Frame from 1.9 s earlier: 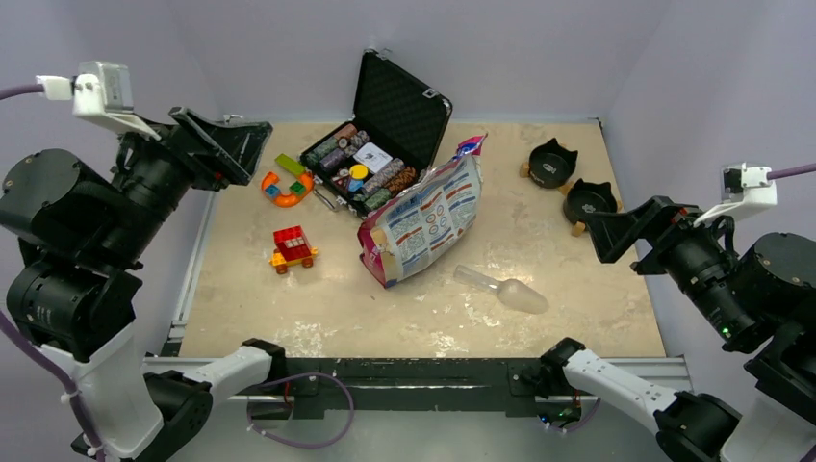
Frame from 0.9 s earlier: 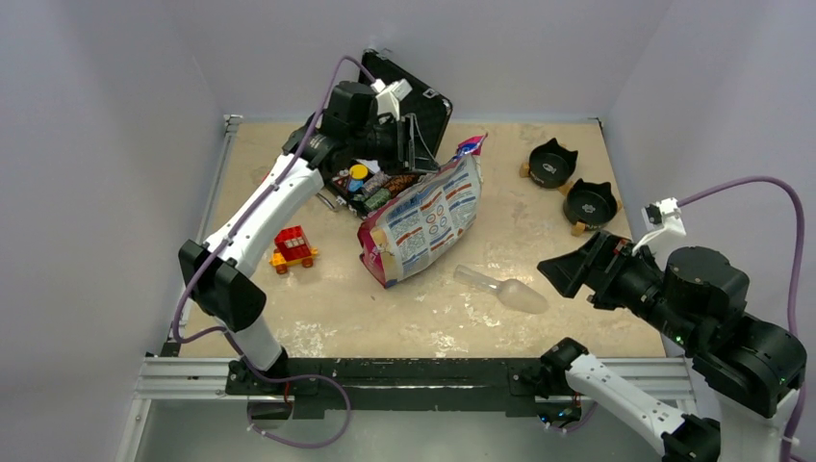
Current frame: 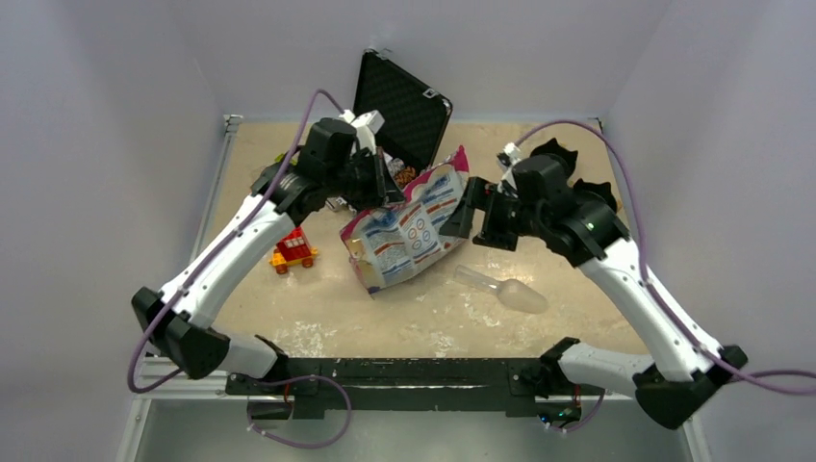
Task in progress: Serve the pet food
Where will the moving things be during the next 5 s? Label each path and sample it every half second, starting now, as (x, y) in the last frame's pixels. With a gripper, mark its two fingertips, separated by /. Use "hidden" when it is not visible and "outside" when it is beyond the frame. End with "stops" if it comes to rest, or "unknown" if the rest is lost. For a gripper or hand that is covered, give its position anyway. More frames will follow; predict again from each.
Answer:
pet food bag: (407, 226) (387, 252) stops
robot's left gripper: (403, 198)/(403, 198) (383, 221)/(383, 221) (403, 216)/(403, 216) (383, 212)/(403, 207) (374, 252)/(380, 252) (371, 260)/(379, 258) (382, 193)/(398, 193) (397, 183)/(405, 183) (400, 179)/(408, 180) stops
robot's right gripper: (441, 230)/(473, 239) (401, 215)/(421, 219) (371, 191)/(393, 196) (426, 224)/(452, 233) (398, 248)/(420, 260) (391, 238)/(417, 247) (424, 195)/(444, 199) (415, 187)/(424, 187) (414, 191)/(420, 192) (408, 196)/(414, 196) (405, 200)/(405, 200)

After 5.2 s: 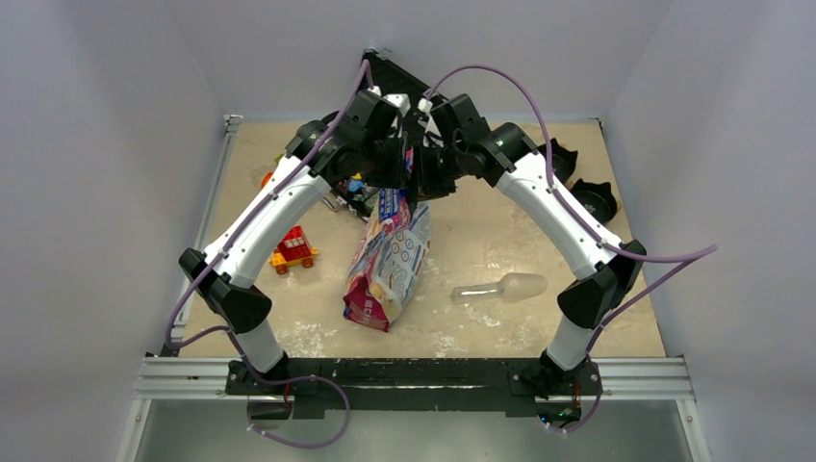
pet food bag: (389, 250) (388, 250) (388, 250) (388, 251) (387, 257) (383, 265) (380, 268) (378, 268) (379, 270) stops
robot's left gripper: (399, 184)/(407, 185) (393, 186)/(407, 188) (396, 189)/(396, 189) (381, 188)/(381, 188) (371, 197)/(371, 197) (352, 205)/(352, 205) (328, 214)/(354, 212) (355, 252)/(385, 237) (340, 257)/(373, 232) (366, 257)/(388, 238) (360, 243)/(360, 243)
robot's right gripper: (406, 200)/(406, 200) (405, 199)/(405, 199) (400, 199)/(400, 199) (405, 197)/(405, 197) (410, 205)/(411, 204) (408, 215)/(408, 214) (399, 207)/(399, 207) (394, 212)/(394, 212) (394, 215)/(395, 214) (395, 216)/(396, 215) (411, 223)/(412, 222)

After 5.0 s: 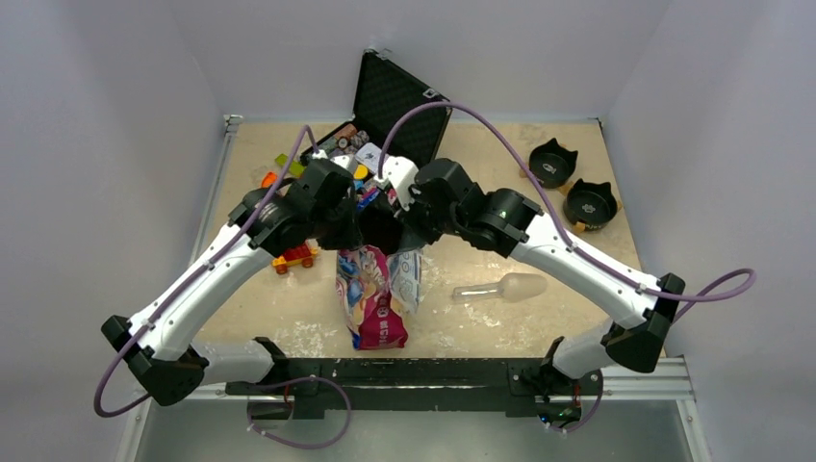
pet food bag: (379, 276) (374, 276) (363, 271) (362, 271) (363, 272) (362, 271) (357, 271) (334, 262) (326, 256) (353, 270) (358, 272)
red and yellow toy car: (293, 250) (293, 250) (293, 250) (293, 250) (293, 250) (293, 250) (293, 250) (282, 251) (267, 254) stops
robot's left gripper: (361, 242)/(361, 242) (341, 248)/(341, 248) (323, 240)/(323, 240) (336, 239)/(336, 239) (347, 243)/(347, 243) (337, 245)/(341, 245) (321, 244)/(338, 242) (293, 223)/(293, 223) (291, 209)/(291, 209) (381, 237)/(381, 237) (387, 240)/(387, 240)
robot's right gripper: (411, 222)/(411, 221) (417, 214)/(417, 213) (389, 205)/(406, 198) (389, 228)/(424, 230) (399, 242)/(431, 253) (397, 237)/(398, 237) (393, 231)/(393, 231) (367, 229)/(368, 229) (354, 226)/(355, 226) (425, 271)/(437, 267) (426, 268)/(450, 261)

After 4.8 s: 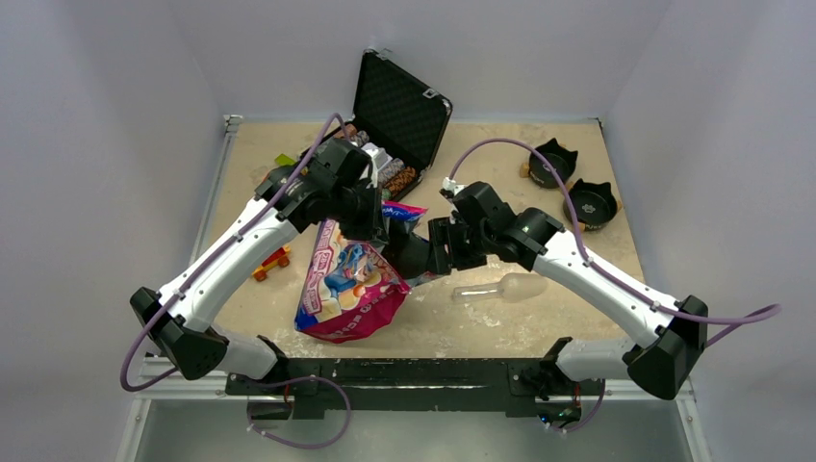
pet food bag: (357, 272) (358, 272) (358, 272) (357, 272) (339, 266) (298, 249) (329, 268) (340, 272) (345, 273) stops
red and yellow toy car: (268, 257) (268, 257) (268, 257) (268, 257) (268, 257) (240, 265) (243, 270) stops
robot's left gripper: (388, 241)/(388, 241) (383, 241)/(383, 241) (380, 239)/(380, 239) (367, 235)/(380, 236) (319, 222)/(319, 222) (267, 193)/(267, 193) (345, 230)/(345, 230) (370, 239)/(370, 239) (376, 240)/(376, 240) (377, 238)/(377, 238) (370, 236)/(370, 236)
robot's right gripper: (427, 269)/(450, 265) (409, 255)/(430, 242) (403, 229)/(404, 228) (397, 227)/(398, 227) (357, 213)/(358, 213) (308, 194)/(308, 194) (384, 231)/(385, 231) (403, 253)/(415, 249) (406, 231)/(407, 231) (413, 215)/(445, 214) (472, 270)/(495, 287)

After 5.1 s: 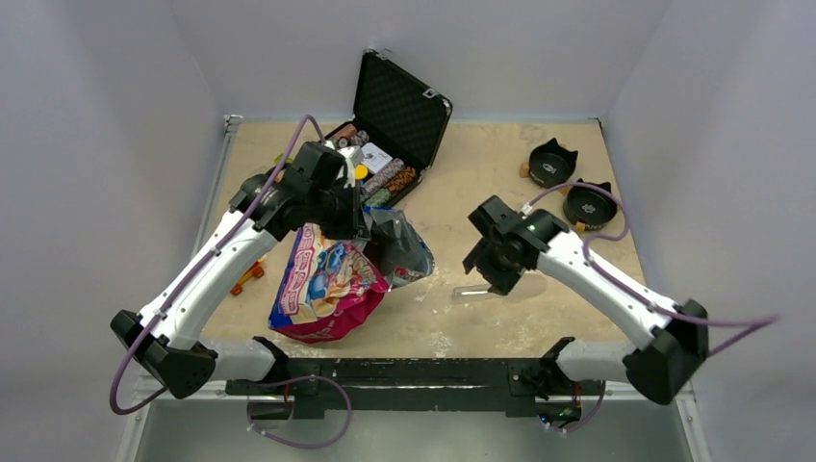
clear plastic scoop: (504, 287) (504, 287) (498, 278) (480, 264) (448, 247) (450, 262) (449, 266) (438, 268) stops
robot's left gripper: (370, 237)/(370, 237) (368, 241)/(368, 241) (369, 241)/(369, 241) (371, 242)/(371, 242) (371, 242)/(371, 242) (371, 242)/(371, 242) (371, 243)/(371, 243) (372, 244)/(372, 244) (342, 234)/(342, 234) stops
robot's right gripper: (470, 271)/(490, 288) (464, 277)/(473, 287) (467, 278)/(475, 287) (467, 265)/(468, 265) (438, 276)/(439, 276) (441, 294)/(442, 294) (446, 291)/(448, 292) (451, 289)/(458, 292) (429, 276)/(441, 276) (436, 284)/(445, 282) (440, 292)/(441, 292)

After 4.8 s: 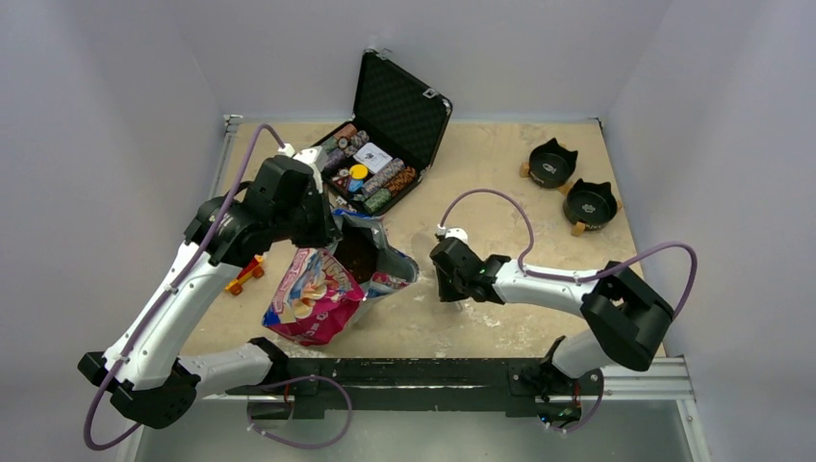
robot's right gripper: (440, 294)/(446, 292) (432, 299)/(432, 299) (433, 300)/(434, 301) (438, 300)/(438, 300) (422, 278)/(423, 278) (420, 289)/(420, 289) (427, 291)/(429, 292) (438, 290)/(441, 293) (444, 285)/(452, 289) (429, 266)/(450, 263) (420, 279)/(443, 270)

